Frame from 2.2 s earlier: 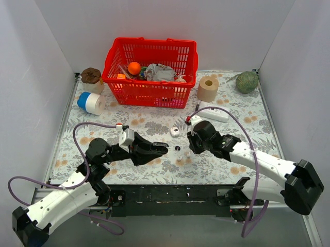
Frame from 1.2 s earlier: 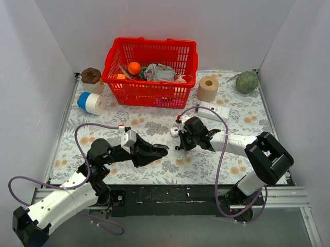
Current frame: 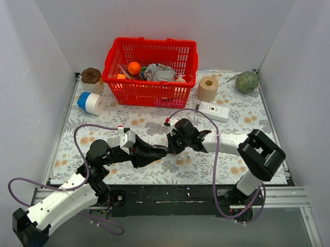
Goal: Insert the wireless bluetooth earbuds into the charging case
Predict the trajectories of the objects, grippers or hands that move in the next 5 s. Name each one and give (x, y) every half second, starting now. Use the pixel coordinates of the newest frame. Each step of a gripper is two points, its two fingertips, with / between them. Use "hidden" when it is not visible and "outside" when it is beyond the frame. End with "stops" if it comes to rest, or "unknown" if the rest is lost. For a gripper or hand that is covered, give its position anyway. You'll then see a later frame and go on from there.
black earbud: hidden (172, 150) (172, 150) hidden hidden (164, 144) (164, 144) (164, 145) stops
robot's right gripper: (167, 151)/(167, 151) (174, 155)/(174, 155) (171, 152)/(171, 152) (164, 148)/(164, 148) (161, 139)/(162, 138) (168, 139)/(168, 139) (166, 139)/(166, 139) (167, 145)/(167, 145) (170, 146)/(170, 146) (165, 141)/(165, 141) (165, 145)/(165, 145)

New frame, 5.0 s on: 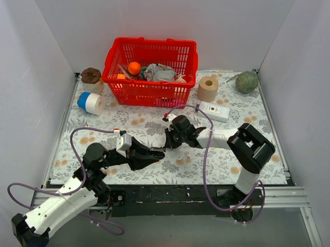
black charging case: (157, 152) (157, 152) (157, 152) (156, 151) (156, 151) (156, 151) (156, 151) (156, 151) (156, 151) (161, 150) (166, 150)
black earbud: (164, 148) hidden hidden hidden hidden hidden hidden hidden hidden (182, 139) (172, 159)
robot's left gripper: (159, 153)/(159, 159) (159, 153)/(159, 159) (158, 153)/(159, 159) (158, 153)/(159, 158) (158, 152)/(158, 158) (158, 152)/(158, 158) (158, 152)/(158, 158) (158, 152)/(158, 158) (158, 152)/(158, 158) (163, 153)/(164, 158) (168, 153)/(167, 158)
robot's right gripper: (165, 146)/(165, 146) (167, 151)/(167, 151) (157, 147)/(160, 144) (155, 152)/(159, 149) (156, 151)/(160, 148) (158, 150)/(161, 147) (161, 147)/(163, 146) (165, 146)/(166, 145) (172, 138)/(172, 138) (189, 137)/(189, 137) (174, 160)/(174, 160)

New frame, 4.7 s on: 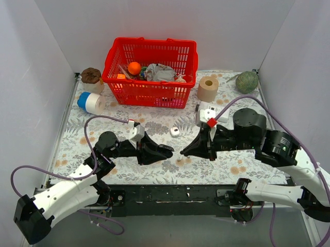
black charging case: (166, 149) (166, 151) hidden hidden hidden hidden (166, 154) (166, 154) (166, 142) (160, 131) (152, 130)
black earbud: (181, 152) (164, 165) hidden hidden hidden hidden hidden hidden hidden hidden hidden
robot's left gripper: (167, 152)/(167, 157) (168, 154)/(168, 159) (168, 156)/(167, 162) (168, 157)/(167, 162) (168, 155)/(168, 161) (168, 153)/(168, 159) (168, 154)/(168, 159) (168, 153)/(168, 159) (168, 151)/(168, 156) (160, 134)/(164, 134) (151, 131)/(154, 130)
robot's right gripper: (183, 152)/(183, 152) (165, 163)/(165, 163) (161, 153)/(161, 153) (161, 152)/(161, 152) (161, 153)/(161, 153) (160, 153)/(162, 149) (164, 146)/(168, 139) (170, 144)/(173, 138) (170, 146)/(173, 141) (191, 144)/(195, 141) (186, 152)/(190, 149)

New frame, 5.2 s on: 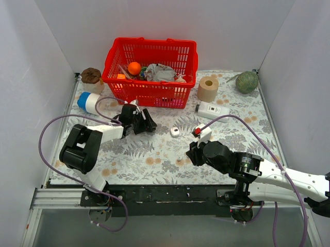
robot's left gripper: (146, 130)/(156, 125) (128, 132)/(142, 124) (129, 144)/(143, 134) (116, 154)/(131, 141) (125, 149)/(138, 137) (129, 143)/(140, 133) (131, 145)/(142, 136) (132, 146)/(145, 137) (142, 140)/(156, 135) (161, 128)/(178, 127) (164, 129)/(181, 130)
robot's right gripper: (186, 152)/(190, 150) (187, 153)/(191, 150) (188, 148)/(195, 145) (191, 134)/(192, 134) (184, 137)/(184, 137) (178, 135)/(178, 135) (176, 134)/(176, 134) (182, 122)/(182, 122) (188, 124)/(190, 124) (204, 126)/(206, 126) (206, 132)/(209, 131)

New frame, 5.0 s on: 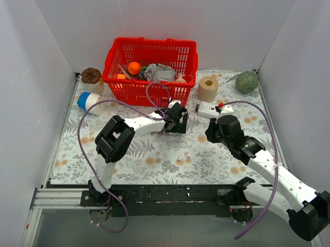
robot's left gripper: (164, 129)/(181, 131) (165, 129)/(177, 130) (164, 132)/(174, 133) (160, 140)/(168, 146) (163, 138)/(170, 148) (164, 137)/(171, 148) (163, 138)/(170, 148) stops
robot's right gripper: (206, 132)/(209, 132) (207, 132)/(210, 131) (206, 133)/(209, 133) (184, 133)/(193, 127) (168, 141)/(178, 133) (163, 143)/(175, 135) (163, 142)/(174, 135) (166, 139)/(178, 132) (167, 135)/(179, 129) (163, 138)/(170, 133) (163, 138)/(167, 135)

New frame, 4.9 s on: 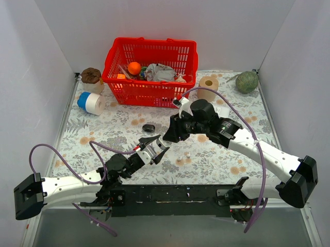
white charging case: (163, 143) (164, 142) (167, 139) (174, 136) (173, 144) (172, 144) (169, 144) (169, 144) (168, 144) (162, 142) (155, 142)
robot's left gripper: (161, 136)/(169, 146) (161, 136)/(169, 146) (154, 130)/(171, 144) (160, 130)/(170, 149) (169, 139)/(170, 152) (170, 141)/(170, 153) (170, 143)/(170, 151) (170, 144)/(170, 149) (169, 144)/(169, 149) (161, 144)/(163, 148) (155, 143)/(157, 146)
robot's right gripper: (163, 138)/(167, 135) (165, 137)/(165, 137) (170, 131)/(170, 131) (177, 128)/(177, 128) (174, 136)/(174, 136) (172, 135)/(172, 135) (169, 136)/(169, 136) (168, 136)/(168, 136) (167, 137)/(169, 133) (180, 126)/(185, 121) (190, 157)/(190, 157)

